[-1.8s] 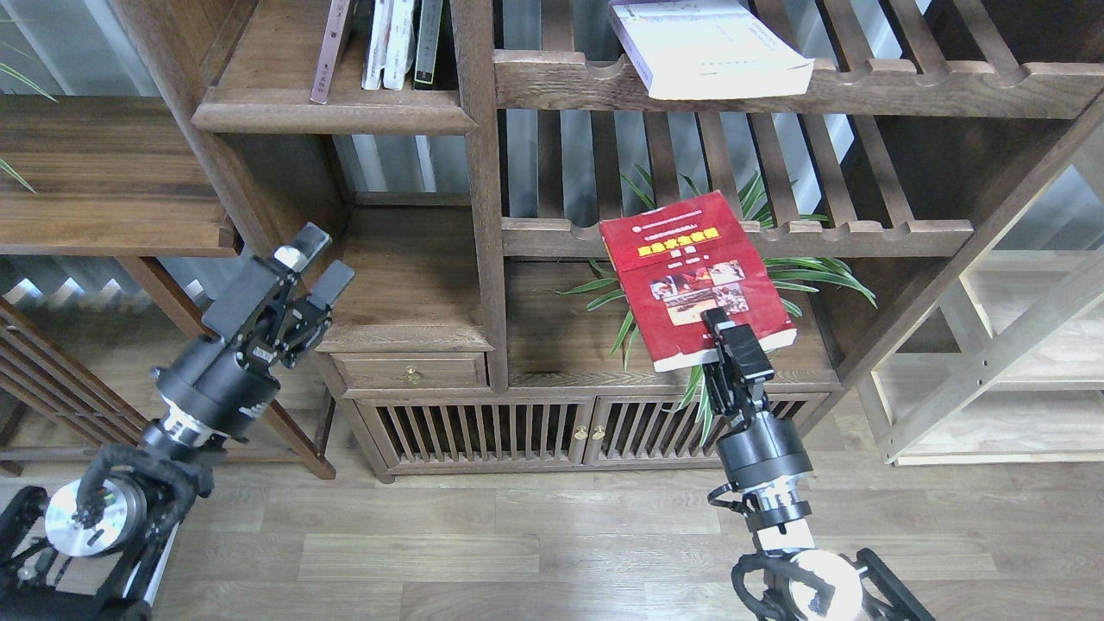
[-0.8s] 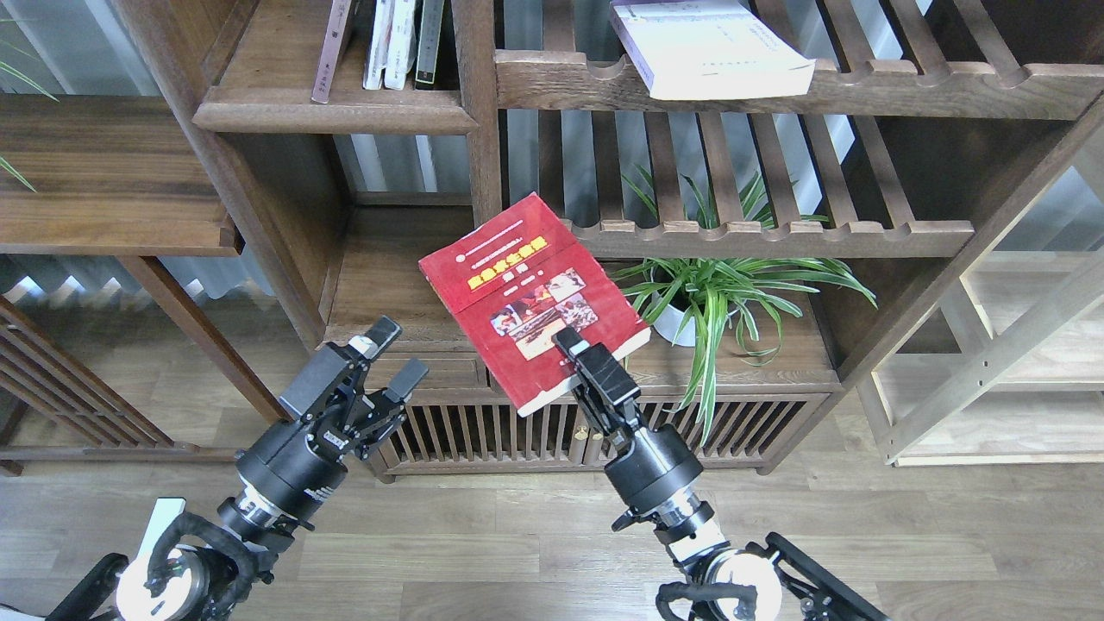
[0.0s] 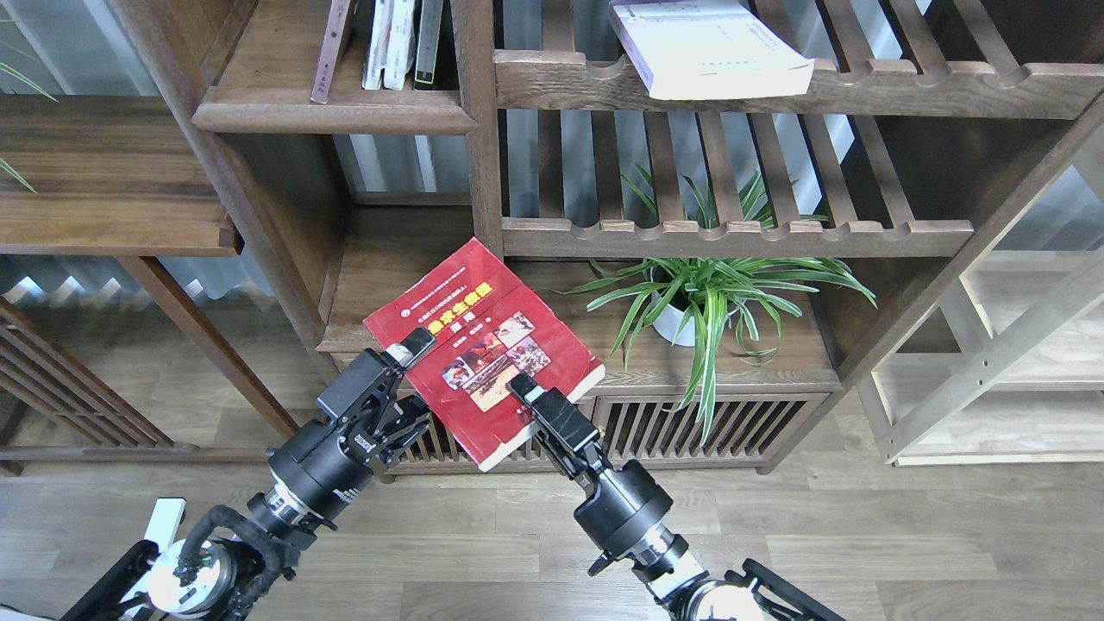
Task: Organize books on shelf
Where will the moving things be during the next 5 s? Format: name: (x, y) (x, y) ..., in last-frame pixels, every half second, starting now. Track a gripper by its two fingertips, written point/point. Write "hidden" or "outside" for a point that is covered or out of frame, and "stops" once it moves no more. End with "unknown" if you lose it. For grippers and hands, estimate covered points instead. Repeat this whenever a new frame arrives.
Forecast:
red book: (483, 354) (481, 352) (478, 350) (479, 351) (466, 356) (438, 359) (394, 355) (293, 319) (170, 216) (135, 113) (150, 54)
robot's left gripper: (425, 328)/(486, 385) (446, 322)/(490, 366) (458, 333)/(483, 358) (467, 356)/(471, 360) (460, 360)/(462, 363) (433, 366)/(435, 368) (391, 372)/(392, 373) (277, 326)/(278, 327) (138, 234)/(139, 234) (100, 116)/(100, 117) (123, 19)/(124, 19)
robot's right gripper: (514, 372)/(507, 377) (513, 374)/(505, 380) (513, 373)/(505, 379) (516, 370)/(508, 376) (525, 364)/(499, 384) (552, 358)/(486, 413) (598, 352)/(531, 398) (608, 349)/(542, 393) (630, 336)/(564, 376) (633, 324)/(567, 364) (638, 319)/(571, 358)

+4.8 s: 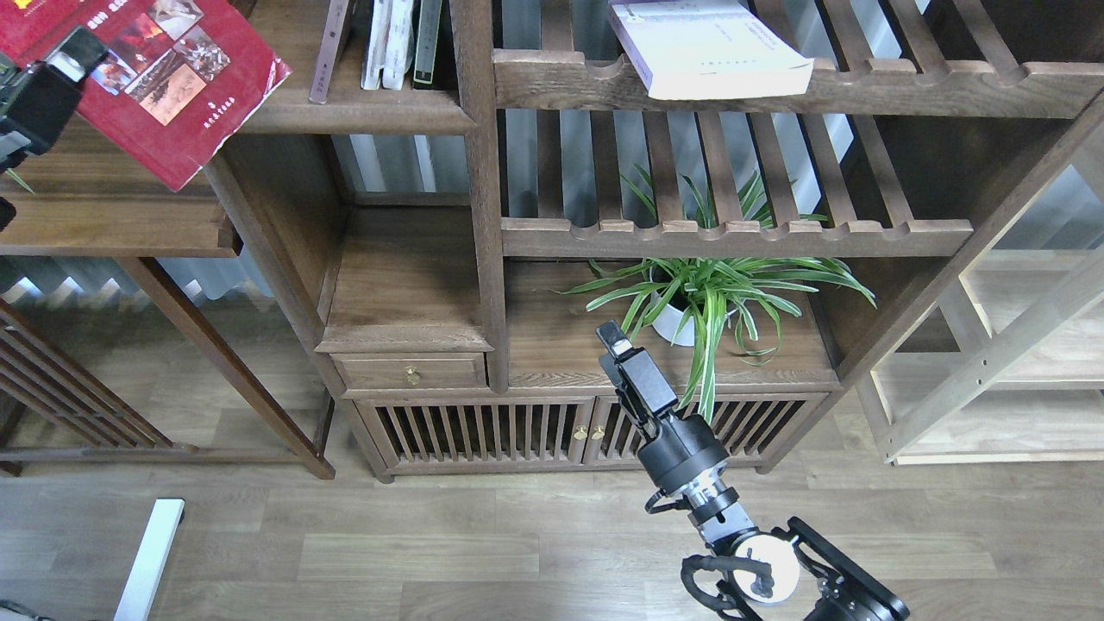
red book: (145, 59) (158, 45) (170, 31) (185, 21) (223, 20) (267, 18) (292, 17) (304, 26) (305, 40) stops
thin mauve book: (333, 45) (333, 45) (333, 45) (333, 45) (333, 45) (333, 45) (333, 45) (339, 45) (363, 48) stops
robot's left gripper: (108, 39)/(108, 39) outside outside outside outside outside outside outside outside outside outside
robot's right gripper: (638, 320)/(572, 359) (637, 317)/(571, 356) (645, 295)/(576, 332) (679, 281)/(608, 312) (688, 272)/(616, 300) (706, 260)/(631, 285) (743, 248)/(666, 265) (769, 247)/(692, 261) (771, 253)/(694, 267) (765, 267)/(689, 279) (750, 251)/(674, 264)

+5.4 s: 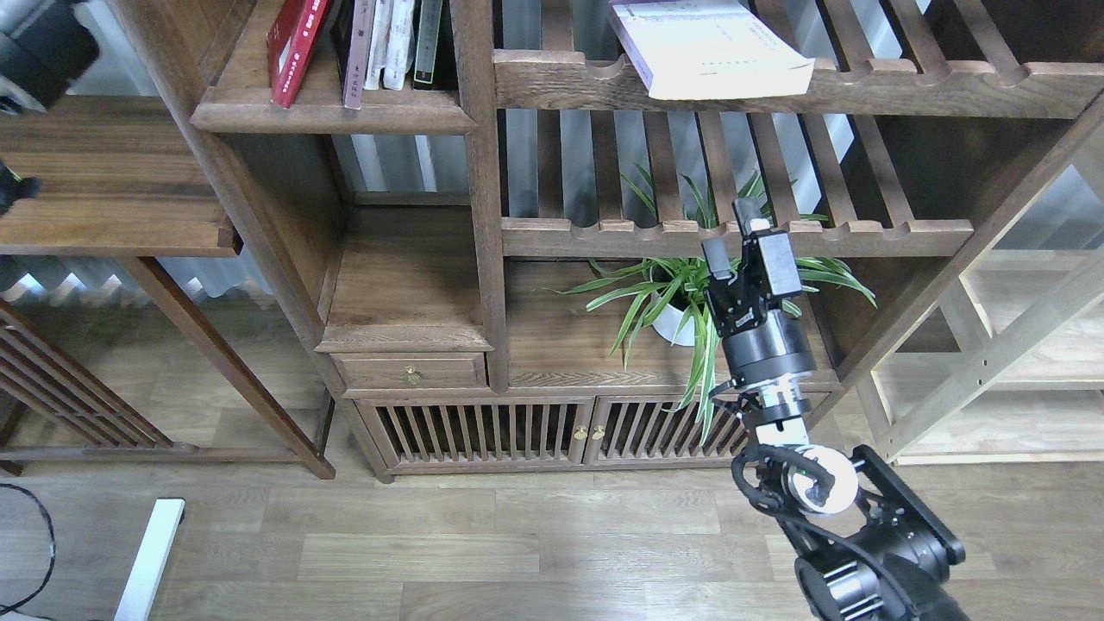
white and lavender book: (709, 45) (709, 45) (709, 45) (709, 45) (709, 45) (709, 45) (709, 45) (729, 38) (757, 29) (836, 13) (823, 38)
robot's left gripper: outside outside outside/(233, 53) (111, 11)/(239, 78) (102, 22)/(228, 83) (109, 14)/(236, 76) (109, 10)/(236, 72) outside/(240, 63) outside/(240, 60) outside/(251, 63) (209, 17)/(320, 89)
robot's right gripper: (758, 219)/(680, 231) (749, 190)/(668, 206) (733, 158)/(650, 179) (718, 129)/(633, 150) (728, 110)/(641, 137) (710, 81)/(623, 106) (719, 65)/(634, 86) (725, 43)/(692, 48) (750, 31)/(746, 32) outside (854, 18)/(849, 19)

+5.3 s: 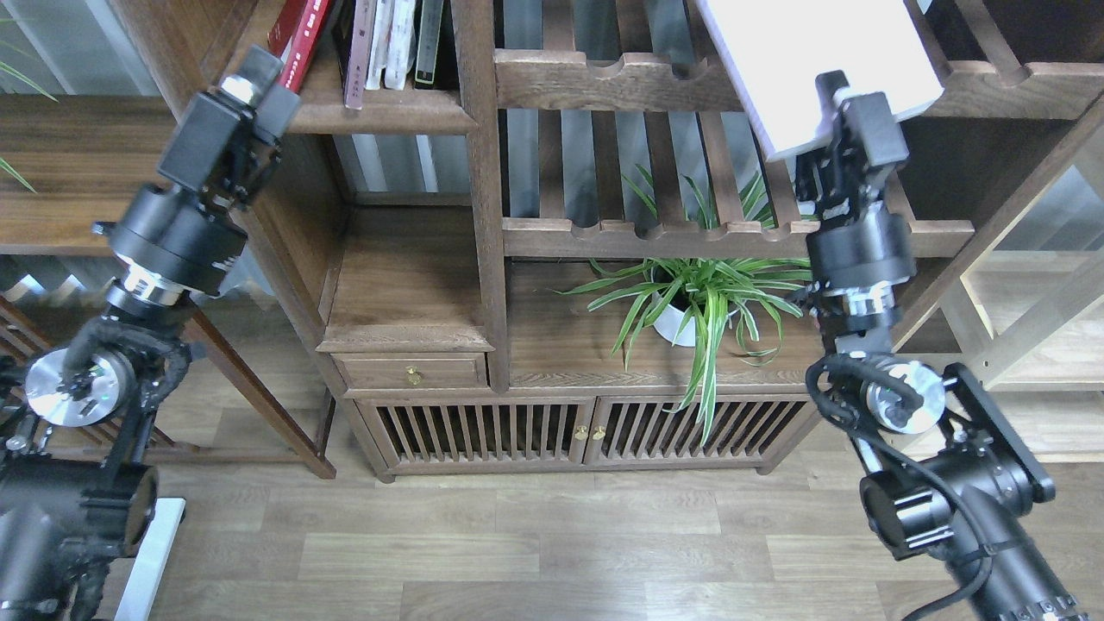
white and lavender book: (816, 52) (764, 138) (730, 234) (664, 275) (569, 283) (494, 274) (463, 290) (460, 295) (468, 289) (465, 295) (459, 302)
robot's left gripper: (265, 45)/(365, 117) (381, 101)/(461, 181) (450, 195)/(515, 273) (452, 296)/(517, 365) (420, 311)/(488, 372) (401, 293)/(471, 348) (400, 251)/(474, 307) (418, 246)/(475, 291) (462, 266)/(489, 292) (449, 271)/(457, 278) (452, 291)/(456, 295)
robot's right gripper: (804, 84)/(799, 85) (771, 162)/(766, 163) (741, 272)/(737, 273) (688, 308)/(684, 309) (583, 310)/(579, 313) (520, 307)/(515, 311) (490, 323)/(485, 326) (481, 330)/(477, 334) (481, 329)/(476, 334) (482, 330)/(476, 335) (501, 319)/(468, 349)

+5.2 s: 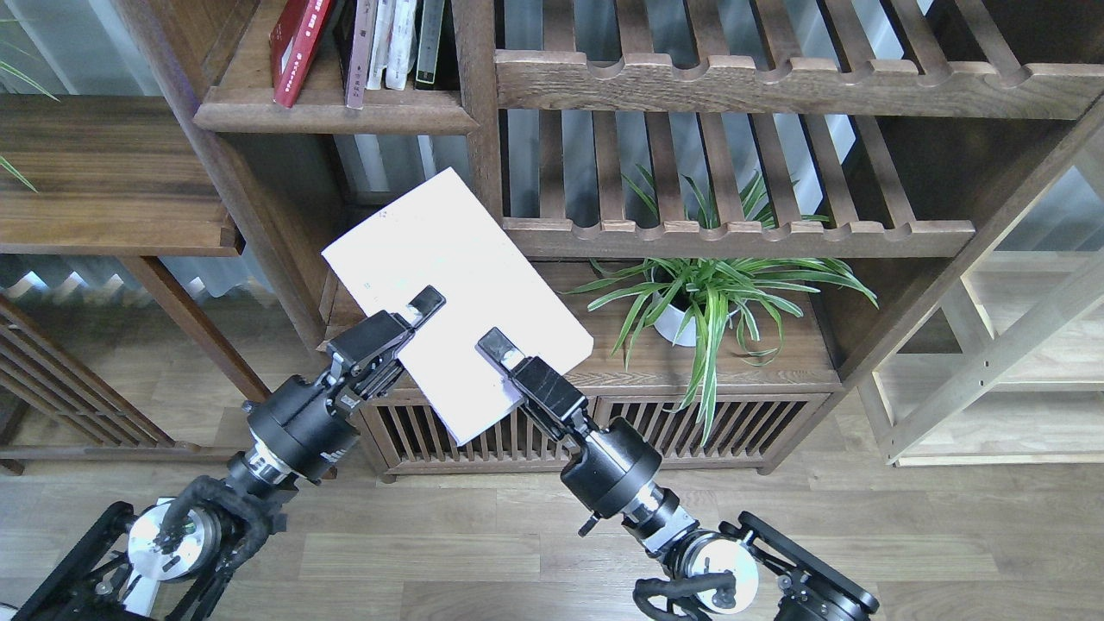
white and lavender book: (457, 305) (413, 301) (342, 281) (251, 227) (139, 131) (116, 92) (94, 52) (111, 43) (135, 35) (166, 29) (189, 28)
robot's left gripper: (452, 299)/(454, 301) (418, 305)/(420, 306) (330, 270)/(332, 271) (257, 222)/(258, 224) (108, 107)/(110, 109) (62, 44)/(64, 47) outside outside outside outside outside
robot's right gripper: (517, 316)/(461, 367) (553, 294)/(482, 351) (602, 291)/(533, 336) (635, 295)/(567, 334) (632, 298)/(565, 336) (632, 297)/(565, 335) (633, 291)/(566, 330) (630, 285)/(562, 324) (628, 275)/(560, 314) (630, 274)/(561, 313) (638, 268)/(569, 306)

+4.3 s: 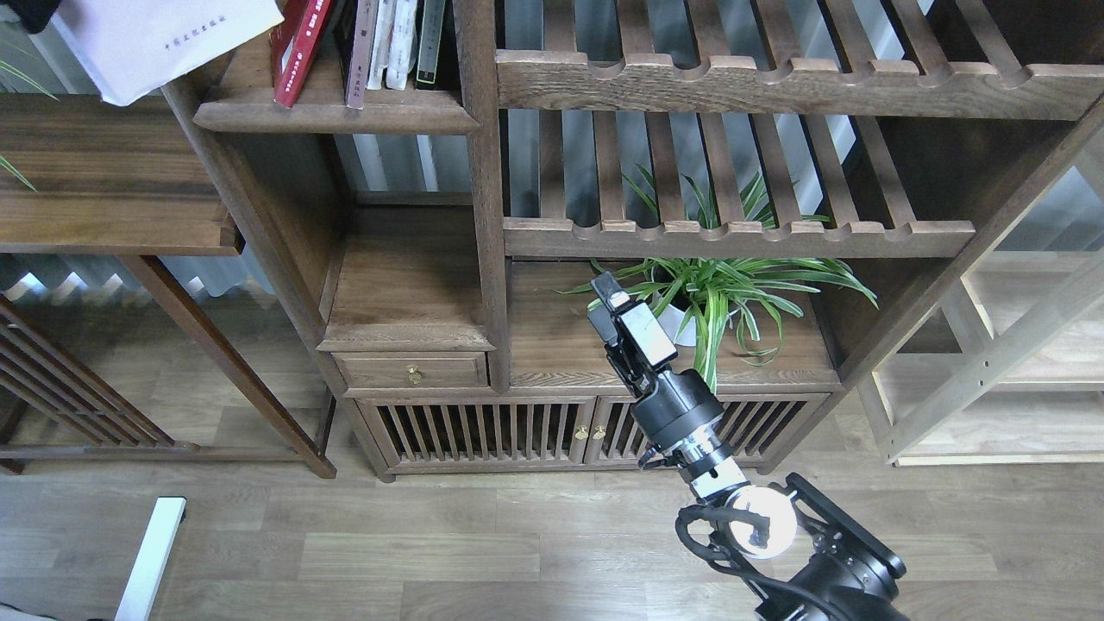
white and lavender book: (159, 29) (182, 28) (204, 24) (218, 19) (224, 17) (226, 14) hidden hidden (263, 10) (276, 20) (275, 32)
robot's right gripper: (629, 274)/(561, 313) (637, 269)/(568, 307) (657, 267)/(587, 301) (684, 284)/(615, 313) (695, 289)/(626, 318) (716, 284)/(646, 309) (742, 291)/(672, 316) (778, 290)/(706, 312) (781, 289)/(709, 311) (791, 284)/(718, 305) (797, 287)/(725, 307)

